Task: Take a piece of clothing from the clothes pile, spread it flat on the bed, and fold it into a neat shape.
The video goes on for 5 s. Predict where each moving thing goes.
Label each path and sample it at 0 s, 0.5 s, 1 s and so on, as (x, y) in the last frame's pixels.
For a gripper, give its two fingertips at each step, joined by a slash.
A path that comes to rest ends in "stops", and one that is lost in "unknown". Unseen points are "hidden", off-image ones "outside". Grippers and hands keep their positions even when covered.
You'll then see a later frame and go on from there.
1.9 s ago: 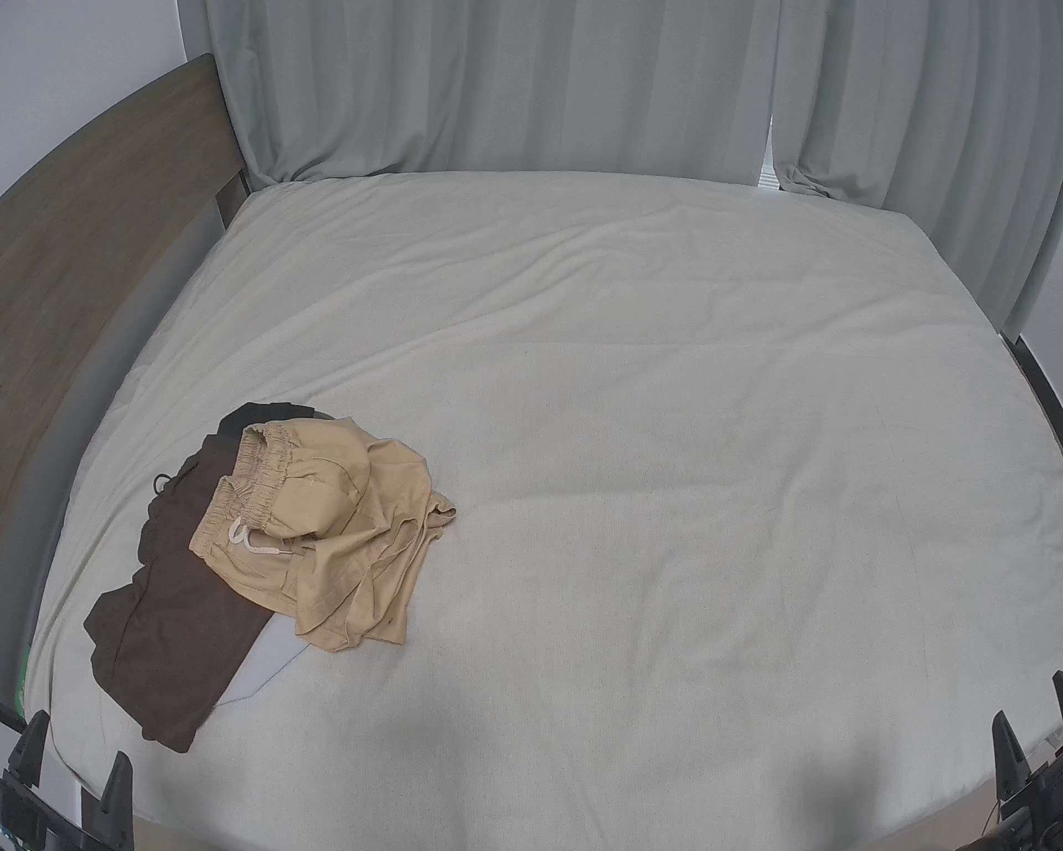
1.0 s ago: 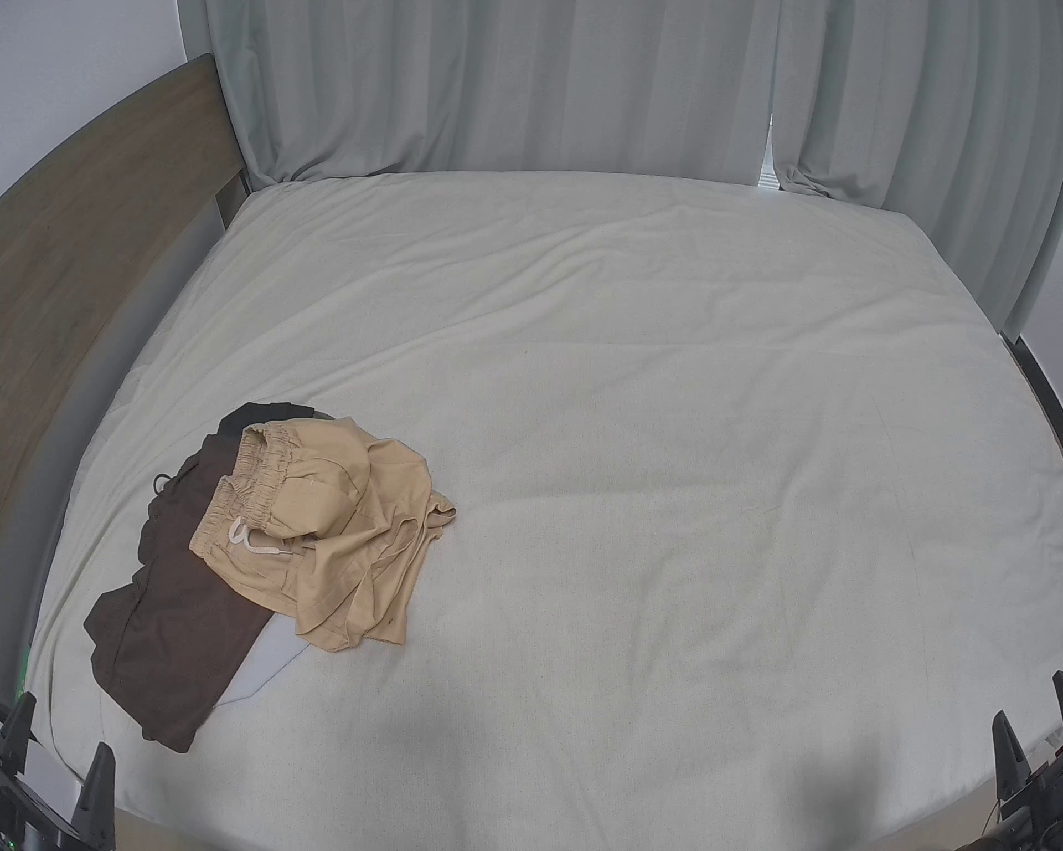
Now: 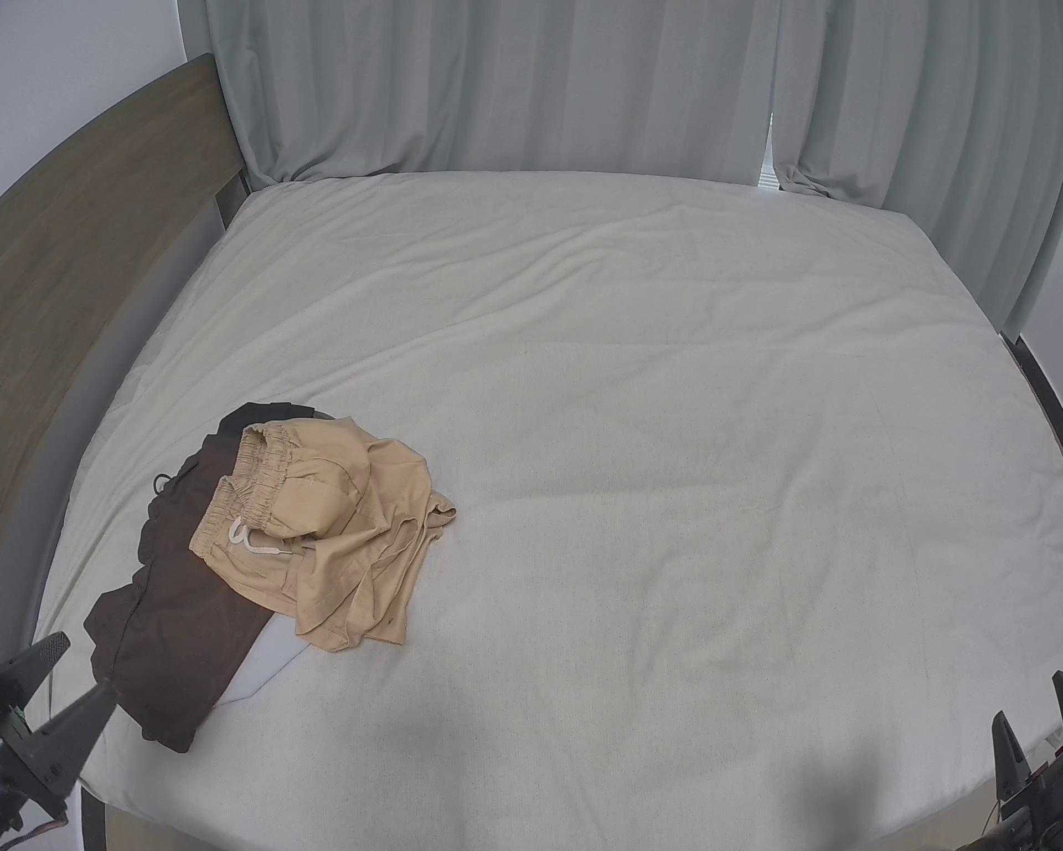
robot's left gripper: (63, 635)/(107, 685) (95, 529)/(135, 543) (125, 487)/(162, 479) (157, 456)/(196, 445) (192, 459)/(234, 450) (213, 464)/(256, 456) (235, 466)/(278, 459) (266, 470)/(309, 466) (289, 467)/(334, 465) (308, 466)/(332, 465) (318, 476)/(320, 475)

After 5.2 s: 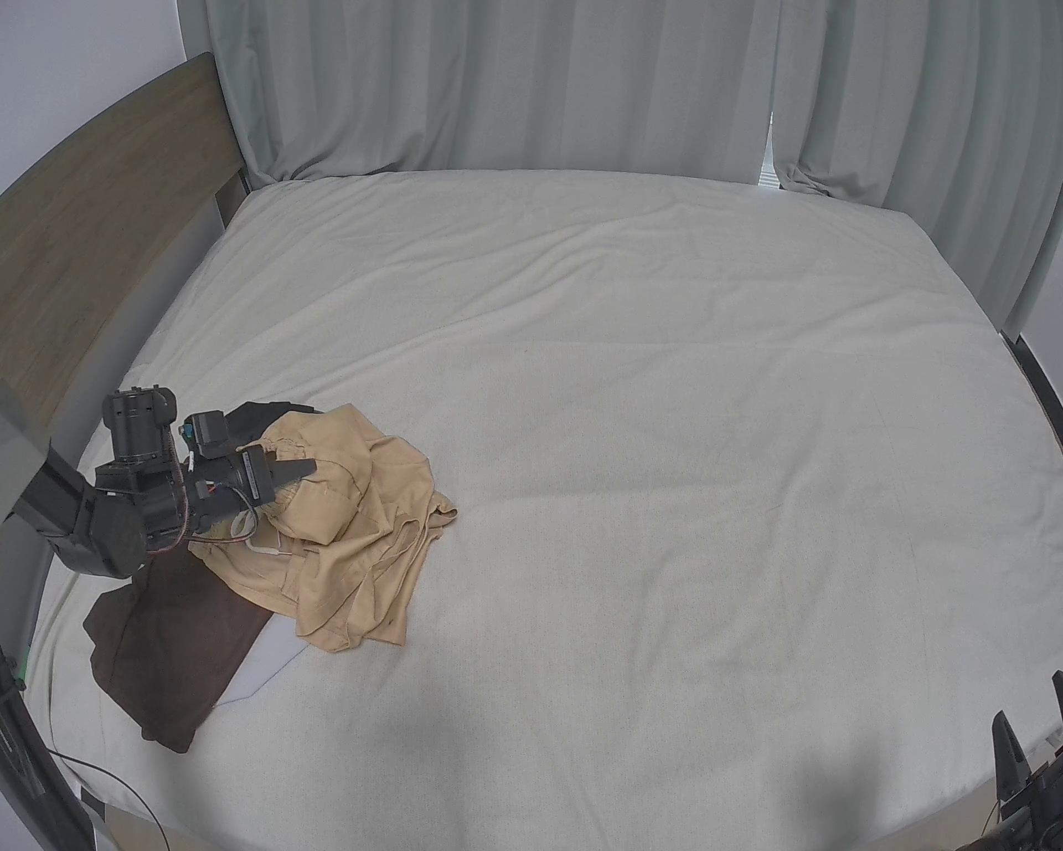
tan drawstring shorts: (332, 525) (334, 525) (337, 528) (342, 530) (349, 534) (375, 546) (433, 569) (510, 593) (592, 606) (681, 602) (732, 552)
robot's left gripper: (309, 465)/(312, 464) (292, 480)/(294, 479) (292, 496)/(294, 494) (302, 468)/(303, 465) (323, 443)/(324, 439) (373, 450)/(374, 446) (462, 462)/(464, 457) (584, 444)/(586, 438) (738, 444)/(743, 439) (841, 414)/(846, 408) (873, 262)/(876, 253)

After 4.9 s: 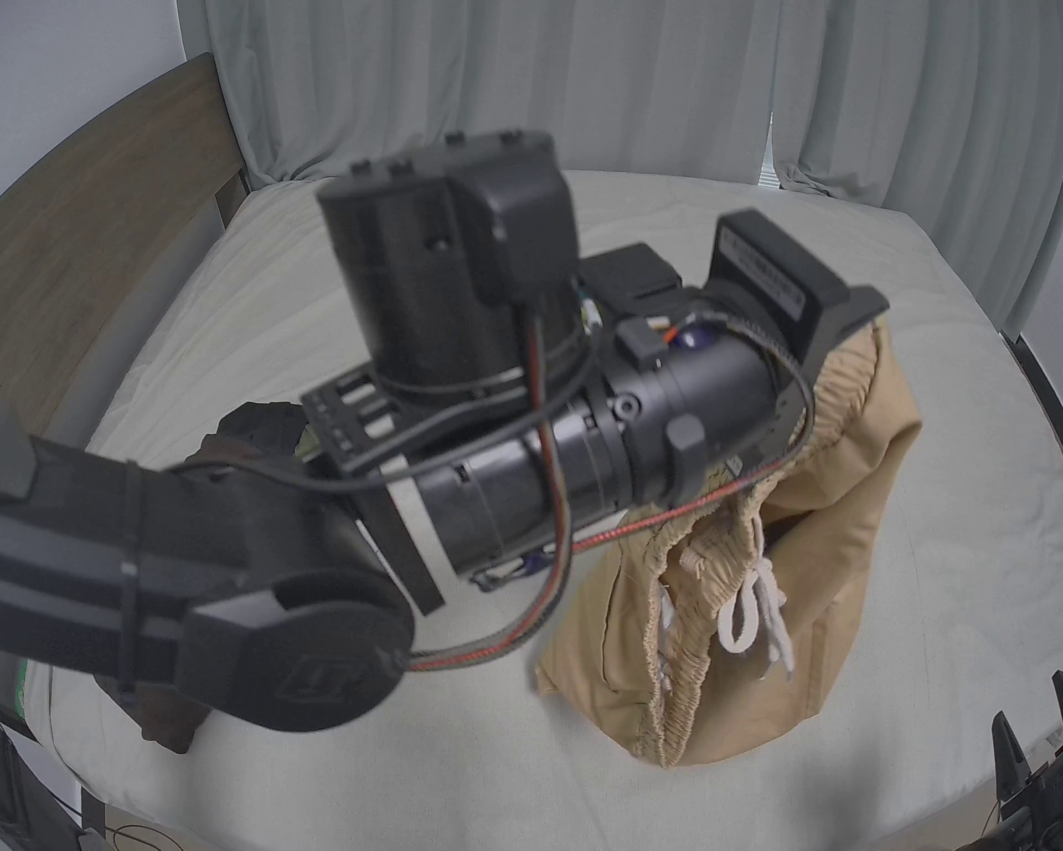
tan drawstring shorts: (736, 558) (719, 525) (625, 572) (596, 585) (578, 597) (564, 597) (559, 597) (558, 596) stops
robot's left gripper: (878, 303)/(882, 295) (742, 315)/(745, 307) (583, 451)/(586, 446) (489, 489)/(491, 485) (410, 526)/(411, 523) (374, 534)/(377, 532) (373, 534)/(376, 532) (368, 528)/(370, 526) (366, 525)/(369, 523) (363, 516)/(365, 514) (360, 509)/(362, 508)
robot's right gripper: (1004, 708)/(1058, 670) (1004, 708)/(1058, 670) (1004, 708)/(1058, 670) (1004, 708)/(1058, 670) (1003, 708)/(1058, 670) (1003, 708)/(1058, 670) (1003, 709)/(1058, 670) (1018, 695)/outside outside (1016, 574)/(1017, 561) (942, 519)/(949, 517)

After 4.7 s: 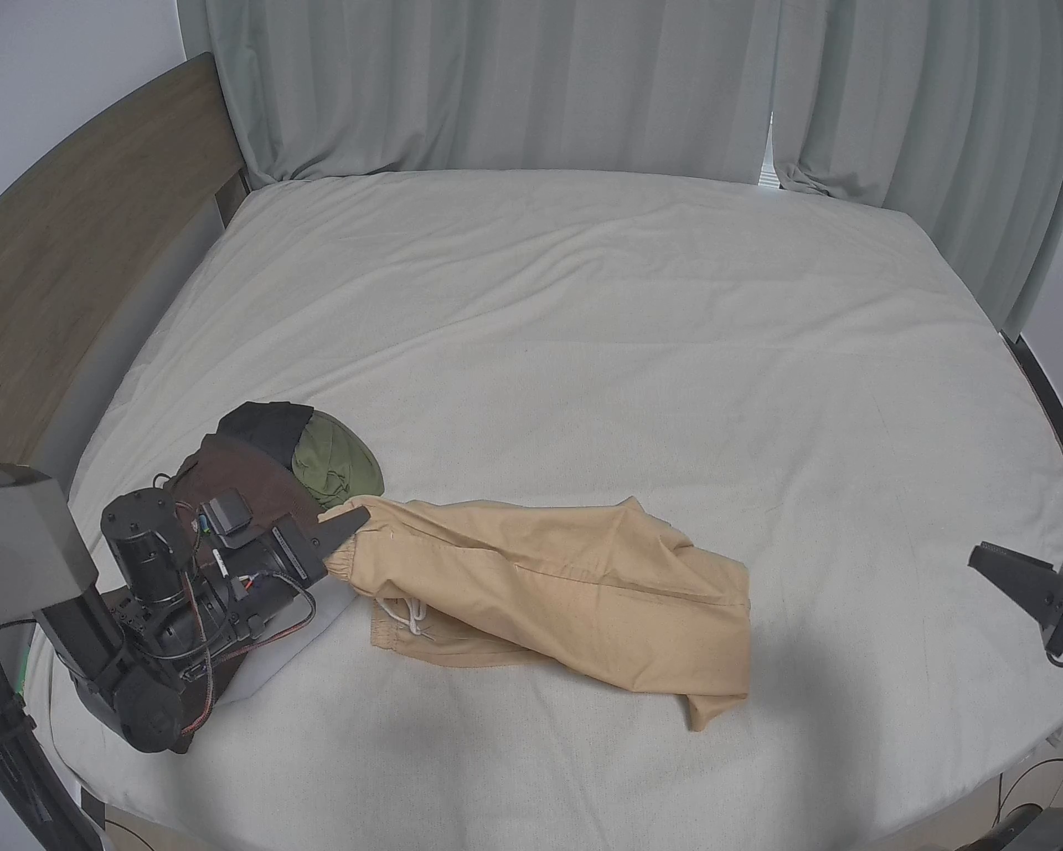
robot's right gripper: (982, 547)/(989, 542) (916, 508)/(929, 508) (860, 531)/(884, 536) (816, 551)/(845, 558) (785, 571)/(816, 581) (753, 571)/(783, 582) (725, 604)/(755, 617) (699, 613)/(730, 626) (721, 600)/(746, 609) (740, 618)/(754, 620) (720, 602)/(735, 605)

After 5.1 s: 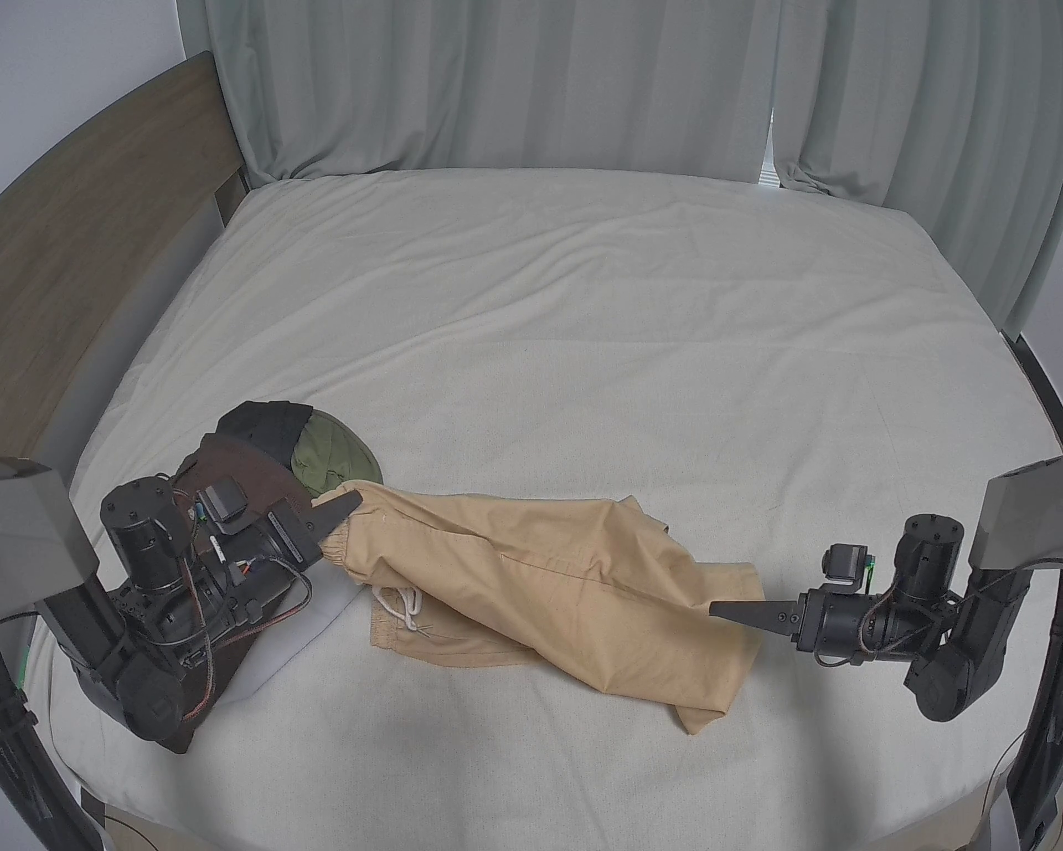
tan drawstring shorts: (548, 590) (548, 590) (546, 580) (544, 570) (544, 560) (546, 551) (550, 540) (555, 530) (560, 519) stops
robot's left gripper: (354, 497)/(356, 495) (353, 496)/(356, 494) (354, 495)/(356, 493) (350, 477)/(353, 475) (347, 463)/(350, 463) (341, 467)/(343, 467) (329, 455)/(332, 455) (328, 448)/(331, 448) (327, 442)/(330, 442) (314, 433)/(317, 432) (313, 435)/(316, 434)
robot's right gripper: (714, 603)/(730, 606) (695, 610)/(712, 610) (702, 614)/(703, 614) (723, 580)/(724, 580) (744, 535)/(745, 535) (757, 507)/(758, 507) (769, 470)/(769, 470) (789, 437)/(790, 437) (804, 419)/(805, 420) (818, 411)/(818, 412) (821, 411)/(822, 412)

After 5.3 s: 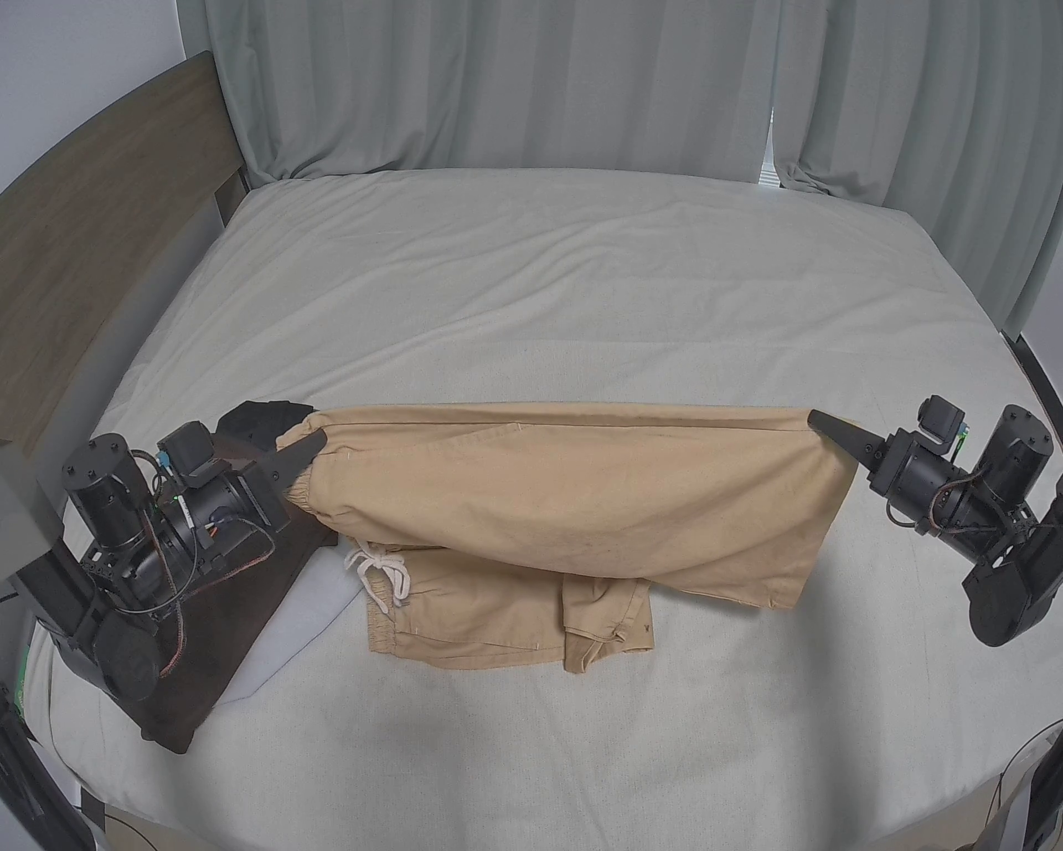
robot's left gripper: (315, 434)/(318, 434) (321, 418)/(324, 417) (338, 401)/(341, 400) (353, 394)/(356, 393) (360, 392)/(363, 391) (365, 389)/(367, 388) (366, 391)/(369, 390) (349, 415)/(395, 398) (343, 456)/(391, 438) (330, 511)/(381, 500) (320, 520)/(375, 516)
robot's right gripper: (817, 411)/(817, 412) (802, 375)/(803, 375) (778, 370)/(779, 370) (768, 367)/(769, 368) (760, 368)/(761, 368) (754, 364)/(755, 365) (746, 360)/(747, 360) (732, 364)/(754, 373) (713, 419)/(739, 425) (663, 458)/(700, 463) (646, 530)/(687, 534)

